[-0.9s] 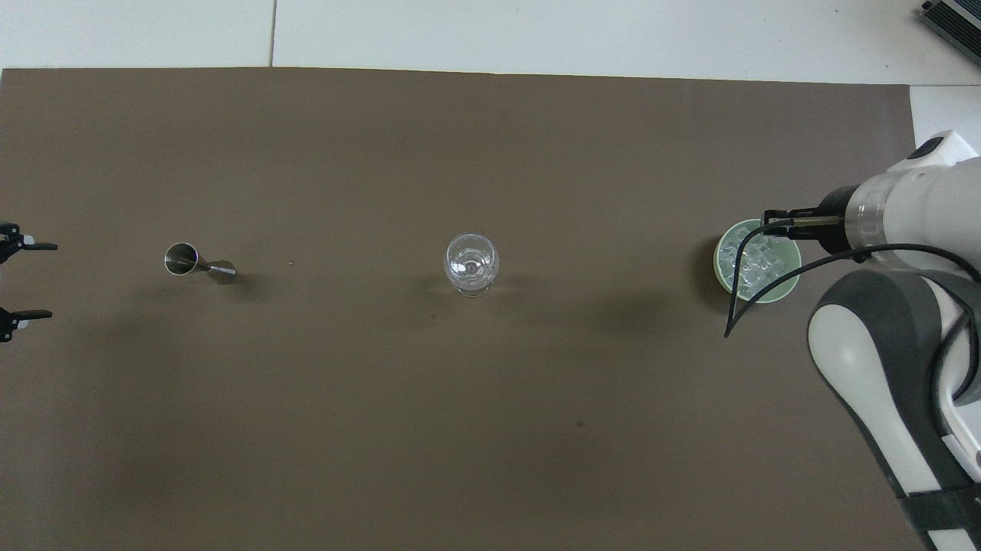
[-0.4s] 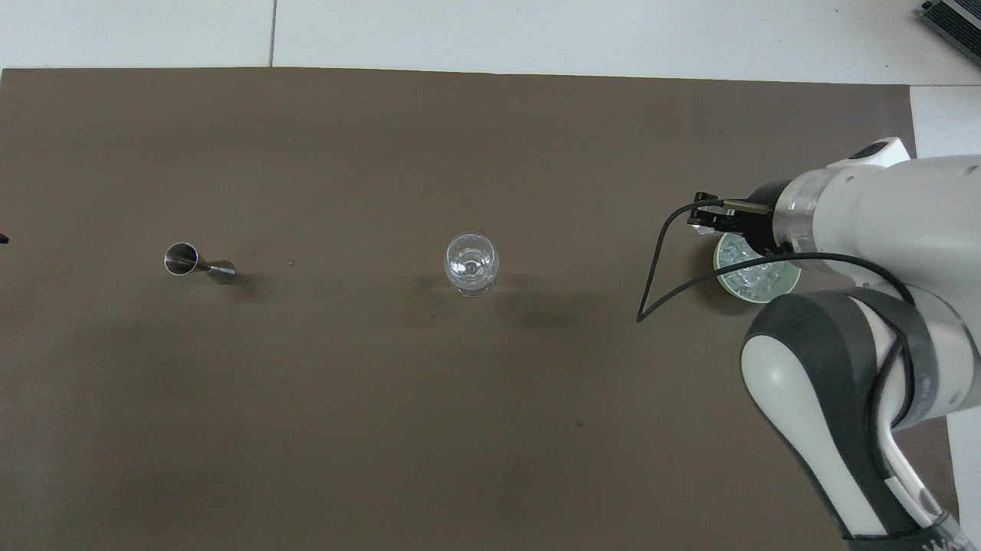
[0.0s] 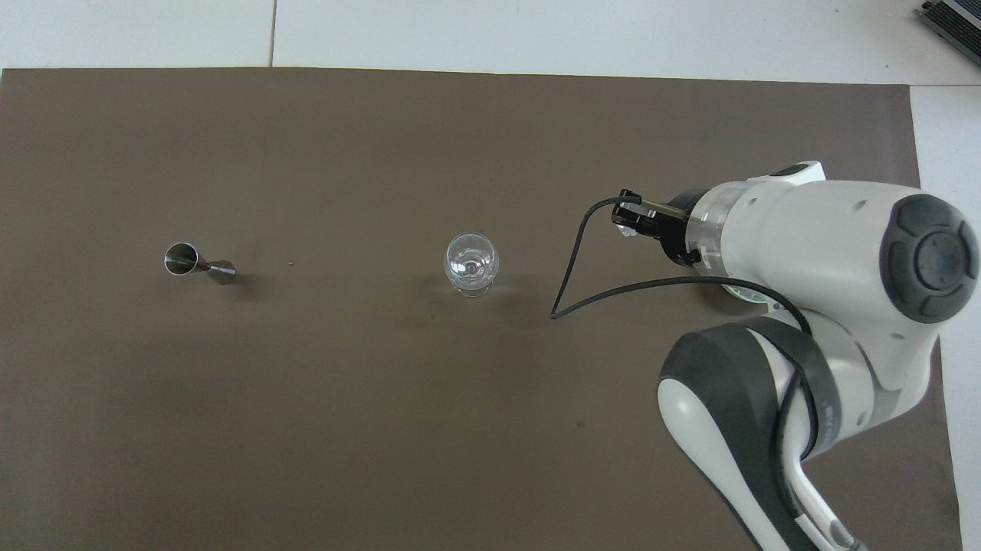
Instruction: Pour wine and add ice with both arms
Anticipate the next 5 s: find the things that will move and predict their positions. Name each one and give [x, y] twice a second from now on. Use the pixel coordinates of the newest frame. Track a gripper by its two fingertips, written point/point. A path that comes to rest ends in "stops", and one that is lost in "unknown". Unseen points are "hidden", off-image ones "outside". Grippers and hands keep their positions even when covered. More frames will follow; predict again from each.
clear ice cube: [627, 230] [524, 230] [494, 234] [474, 241] [468, 246] [468, 250] [469, 251] [470, 260] stops
robot's left gripper: outside outside [23, 223]/outside [61, 235]/outside [77, 269]/outside [85, 273]/outside [111, 279]/[21, 280] [122, 281]/[32, 280] [120, 272]/[30, 271] [119, 273]/[30, 273] [123, 279]/[35, 277]
robot's right gripper: [625, 226]/[606, 217] [538, 227]/[522, 215] [497, 233]/[482, 220] [483, 242]/[467, 230] [482, 246]/[466, 234] [484, 251]/[468, 240] [487, 254]/[466, 239] [492, 258]/[463, 236] [502, 262]/[458, 228] [590, 260]/[534, 230] [714, 253]/[647, 244]

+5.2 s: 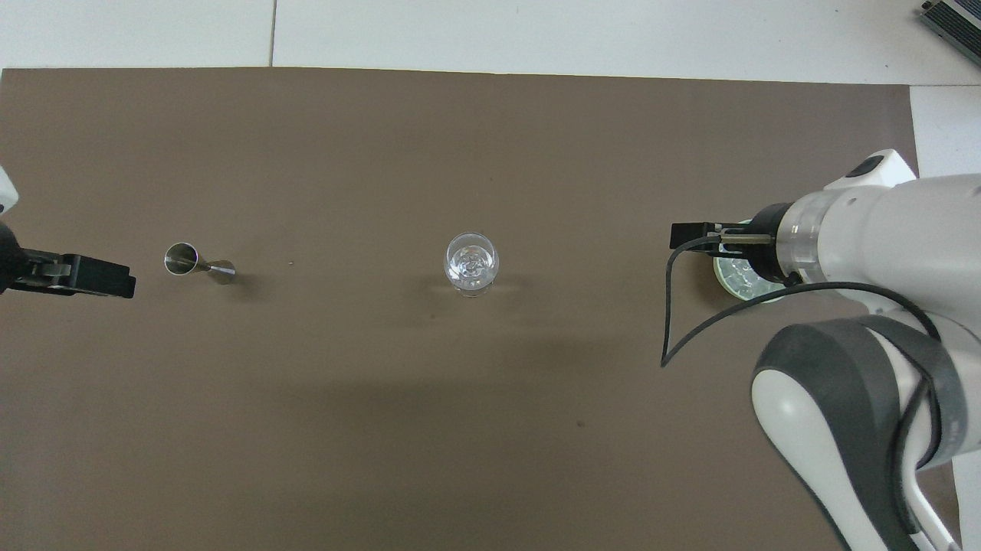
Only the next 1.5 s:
robot's right gripper: [749, 246]/[680, 239] [827, 245]/[747, 242] [830, 234]/[749, 233] [829, 233]/[749, 232]

